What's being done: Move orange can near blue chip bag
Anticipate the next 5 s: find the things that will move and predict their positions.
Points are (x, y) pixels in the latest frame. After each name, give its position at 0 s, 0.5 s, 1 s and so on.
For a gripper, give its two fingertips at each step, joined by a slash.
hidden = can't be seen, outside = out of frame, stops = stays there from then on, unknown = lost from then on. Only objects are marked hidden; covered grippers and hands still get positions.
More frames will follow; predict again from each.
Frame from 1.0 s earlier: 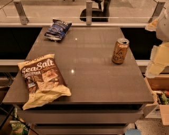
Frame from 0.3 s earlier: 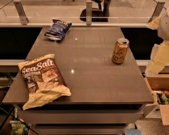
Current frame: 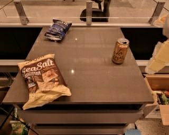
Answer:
robot gripper: (148, 71)/(154, 23) (143, 73)/(160, 30) (138, 72)/(161, 33) (133, 69)/(160, 35) (129, 66)/(156, 36) (125, 64)/(150, 36) (121, 62)/(144, 36) (118, 59)/(138, 34) (115, 57)/(133, 33) (113, 53)/(124, 38) (113, 50)/(121, 39)

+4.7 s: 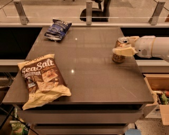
orange LaCroix can: (121, 50) (120, 50) (117, 47) (114, 42) (110, 37) (102, 30) (94, 26) (86, 26) (81, 27) (78, 27) (76, 27)
robot gripper: (114, 51)/(122, 40) (113, 50)/(121, 39) (111, 46)/(118, 36) (107, 42)/(115, 32) (104, 37)/(111, 27) (96, 30)/(103, 20) (88, 26)/(95, 17) (80, 25)/(86, 16) (76, 26)/(82, 18) (73, 27)/(79, 18) (70, 27)/(76, 18)

